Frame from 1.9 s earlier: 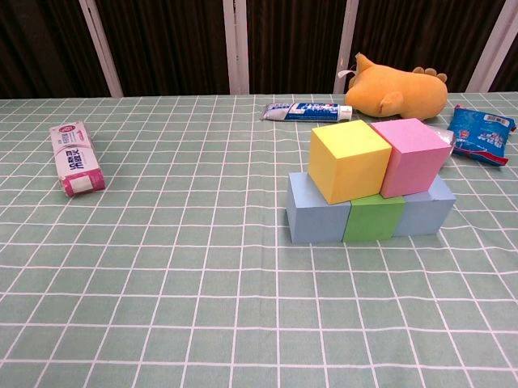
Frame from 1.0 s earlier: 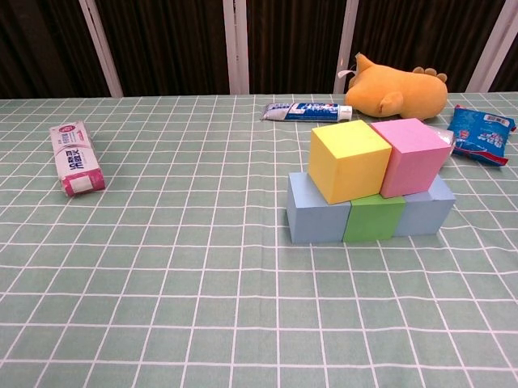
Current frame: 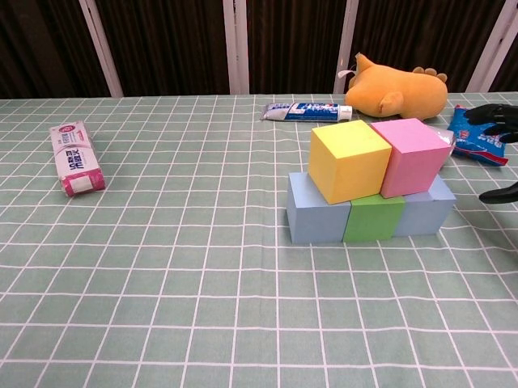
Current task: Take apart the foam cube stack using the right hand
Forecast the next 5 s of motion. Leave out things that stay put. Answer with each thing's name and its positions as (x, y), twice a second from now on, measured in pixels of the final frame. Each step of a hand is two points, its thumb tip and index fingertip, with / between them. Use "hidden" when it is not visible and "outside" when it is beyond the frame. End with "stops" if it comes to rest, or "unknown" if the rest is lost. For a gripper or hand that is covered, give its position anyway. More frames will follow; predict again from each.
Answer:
yellow foam cube: (348, 161) (348, 161) (348, 161) (345, 160) (299, 154) (227, 191) (221, 178) (223, 171) stops
pink foam cube: (408, 157) (408, 157) (408, 157) (404, 157) (362, 136) (337, 151) (337, 162) stops
blue foam cube: (317, 207) (317, 207) (317, 207) (314, 205) (282, 204) (272, 204) stops
green foam cube: (369, 205) (369, 205) (369, 205) (365, 207) (334, 199) (328, 202) (333, 205) stops
blue foam cube: (417, 201) (417, 201) (416, 202) (415, 204) (393, 183) (393, 139) (410, 138) (449, 135) (489, 148) (500, 169) (498, 179)
five-fingered robot hand: (481, 197)/(466, 115) (450, 208)/(442, 127) (425, 217)/(423, 144) (412, 221)/(413, 158) (390, 199)/(385, 127) (386, 157)/(381, 76) (402, 156)/(400, 79) (442, 154)/(447, 77) (484, 165)/(484, 89) (496, 168)/(489, 95) (487, 181)/(464, 105)

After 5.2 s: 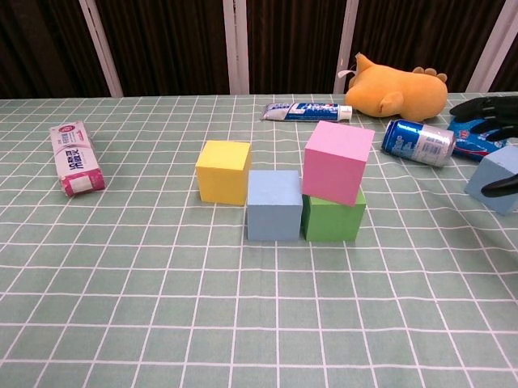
pink foam cube: (338, 162) (338, 162) (338, 162) (338, 162) (338, 159) (347, 150) (399, 128) (427, 111) (348, 138) (319, 138) (317, 137)
green foam cube: (333, 205) (333, 205) (333, 205) (333, 205) (333, 204) (340, 198) (387, 176) (441, 140) (438, 117) (491, 84) (515, 130)
five-fingered robot hand: (483, 192)/(452, 112) (424, 218)/(413, 139) (393, 219)/(390, 145) (363, 223)/(367, 152) (345, 216)/(353, 157) (348, 206)/(356, 157) (396, 184)/(404, 136) (450, 150)/(457, 99) (444, 131)/(448, 73) (500, 96)/(504, 43) outside

